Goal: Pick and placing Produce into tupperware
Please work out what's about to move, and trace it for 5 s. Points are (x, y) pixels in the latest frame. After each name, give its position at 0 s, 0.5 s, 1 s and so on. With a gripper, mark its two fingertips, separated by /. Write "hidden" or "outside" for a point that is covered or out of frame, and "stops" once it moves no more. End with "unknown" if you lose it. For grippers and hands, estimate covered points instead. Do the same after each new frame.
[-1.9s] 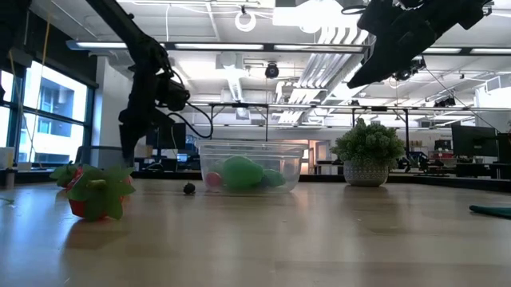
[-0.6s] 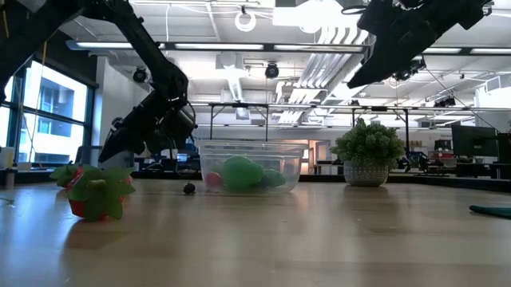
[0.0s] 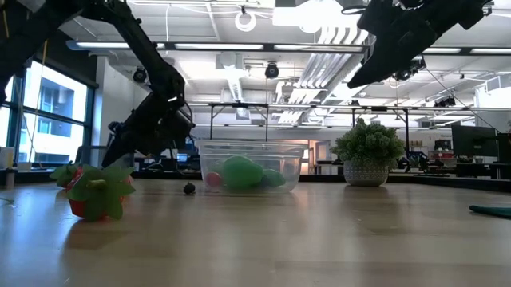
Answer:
small red cherry: hidden hidden hidden (138, 177) (143, 177) (152, 177) (157, 177) stops
robot's left gripper: (103, 162)/(103, 162) (102, 168)/(102, 168) (114, 174)/(114, 174) (126, 177)/(126, 177) (129, 174)/(129, 174) (147, 169)/(147, 169) (151, 170)/(151, 170) (154, 152)/(154, 152) (158, 147)/(158, 147) (157, 155)/(157, 155) (155, 161)/(158, 161)

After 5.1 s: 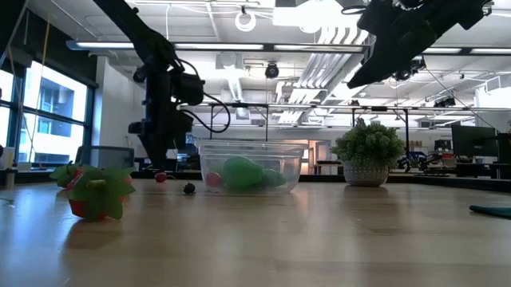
small red cherry: (161, 177) (161, 177) (161, 177) (161, 177) (161, 177) (161, 177) (163, 178) (163, 170) (177, 147) (220, 105) (241, 109)
robot's left gripper: (155, 160)/(159, 161) (154, 160)/(160, 161) (156, 159)/(164, 160) (156, 170)/(164, 171) (157, 175)/(166, 176) (157, 177)/(166, 178) (160, 177)/(164, 178) (163, 169)/(167, 169) (181, 145)/(184, 145) (222, 103)/(224, 101) (244, 112)/(246, 111)

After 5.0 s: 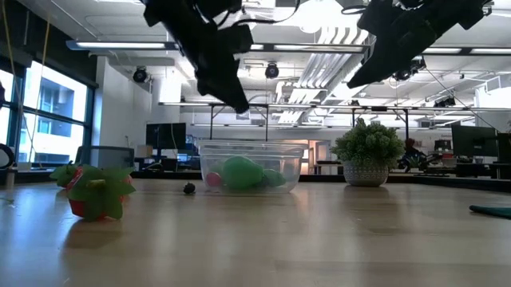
small red cherry: (241, 109) (236, 148) (232, 153) hidden hidden hidden hidden hidden hidden hidden hidden
robot's left gripper: (244, 112)/(246, 111) (239, 149)/(241, 149) (235, 153)/(237, 153) (232, 150)/(236, 150) (185, 126)/(184, 125) (156, 103)/(156, 102) (116, 95)/(116, 95) (95, 116)/(97, 117) (79, 128)/(87, 133) (84, 143)/(92, 146) (80, 163)/(89, 166)

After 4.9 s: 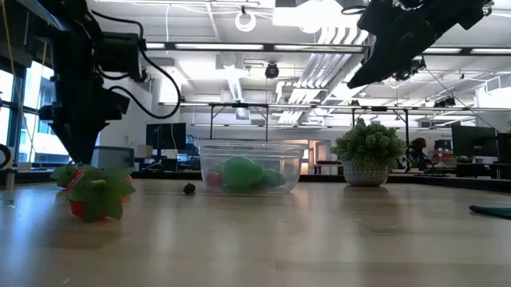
small red strawberry: hidden hidden hidden hidden hidden hidden hidden hidden (212, 104) (219, 117) (229, 138)
robot's left gripper: (81, 161)/(90, 163) (80, 171)/(89, 174) (84, 175)/(92, 179) (81, 175)/(89, 179) (82, 175)/(89, 178) (81, 175)/(88, 178) (92, 170)/(98, 172) (150, 145)/(155, 145) (195, 106)/(200, 104) (235, 115)/(241, 113) (241, 144)/(247, 143)

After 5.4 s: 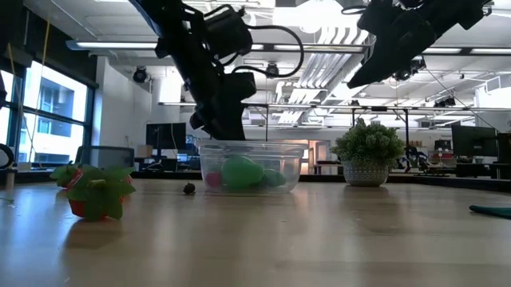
robot's left gripper: (238, 150)/(244, 149) (238, 148)/(245, 149) (249, 144)/(253, 142) (189, 113)/(189, 111) (126, 121)/(128, 121) (87, 138)/(97, 140) (79, 152)/(93, 153) (75, 169)/(90, 170) (70, 180)/(86, 180) (73, 183)/(89, 184) (74, 183)/(90, 184)

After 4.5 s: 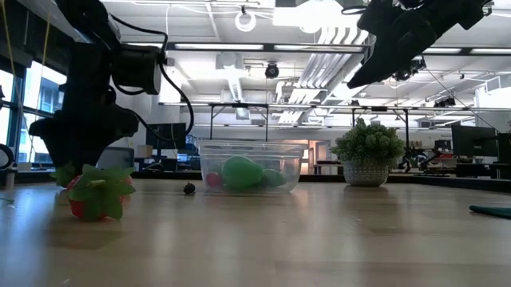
strawberry with green leaves: (68, 176) (68, 176) (68, 176) (65, 176) (66, 176) (119, 155) (172, 134) (224, 113) (230, 138) (233, 156) (233, 161)
robot's left gripper: (73, 183)/(89, 184) (74, 183)/(90, 184) (73, 183)/(90, 184) (72, 185)/(84, 186) (72, 185)/(85, 186) (112, 164)/(124, 164) (185, 107)/(194, 103) (225, 121)/(234, 118) (231, 148)/(241, 147) stops

